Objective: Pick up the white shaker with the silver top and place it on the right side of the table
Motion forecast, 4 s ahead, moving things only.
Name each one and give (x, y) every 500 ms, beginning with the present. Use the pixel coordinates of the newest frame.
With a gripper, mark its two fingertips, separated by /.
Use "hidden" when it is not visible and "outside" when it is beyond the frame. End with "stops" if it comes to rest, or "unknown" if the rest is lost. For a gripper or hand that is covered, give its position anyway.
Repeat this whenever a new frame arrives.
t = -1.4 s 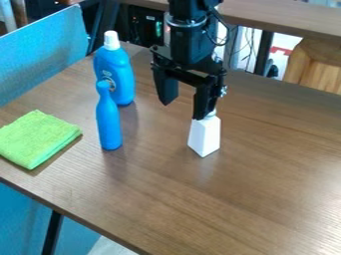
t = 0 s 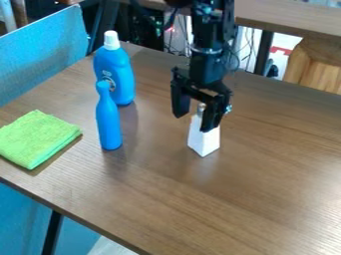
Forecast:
white shaker with silver top: (204, 132) (205, 132) (212, 105) (269, 124) (300, 167) (307, 176) (305, 174) (304, 171) (304, 171)
black robot gripper: (180, 116)/(206, 130) (184, 121)/(204, 132) (192, 100)/(215, 107) (247, 120)/(276, 127) (278, 161)/(309, 170) (289, 170)/(319, 180) (281, 170)/(323, 182) (234, 130)/(283, 142) (139, 88)/(178, 100)

